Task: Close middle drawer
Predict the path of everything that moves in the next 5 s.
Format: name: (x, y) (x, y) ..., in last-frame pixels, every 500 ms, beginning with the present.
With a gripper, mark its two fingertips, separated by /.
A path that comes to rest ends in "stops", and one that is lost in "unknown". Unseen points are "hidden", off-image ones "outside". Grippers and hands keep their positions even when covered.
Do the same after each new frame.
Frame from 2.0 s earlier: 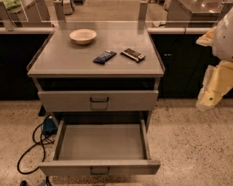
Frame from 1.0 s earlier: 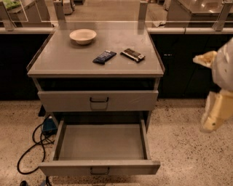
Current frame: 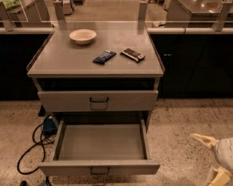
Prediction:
robot gripper: (191, 135)/(206, 185) (180, 150)/(198, 185) (177, 156)/(195, 185) (171, 161)/(189, 185) outside outside (150, 181)/(162, 185) (147, 175)/(158, 185) (144, 176)/(154, 185) (141, 177)/(149, 185) (140, 174)/(148, 185)

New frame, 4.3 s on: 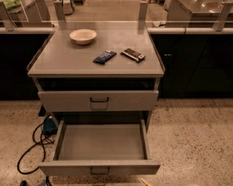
gray drawer with black handle: (100, 148) (100, 148) (100, 148) (101, 145) (101, 139) (101, 139) (101, 138) (102, 130) (102, 127) stops
robot gripper: (141, 179)/(150, 185) (140, 175)/(148, 185) (140, 171)/(147, 185) (140, 165)/(145, 185) (143, 158)/(143, 185) (142, 156)/(142, 185) (142, 154)/(142, 185) (147, 143)/(141, 176) (148, 141)/(142, 175) (146, 144)/(143, 177) (143, 147)/(142, 179)

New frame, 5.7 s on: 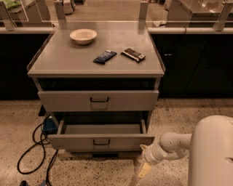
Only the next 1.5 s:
gray drawer with black handle: (102, 127) (102, 122) (102, 120) (103, 119)
robot gripper: (141, 146)/(139, 177) (139, 141)/(136, 170) (139, 138)/(136, 166) (140, 136)/(136, 164)

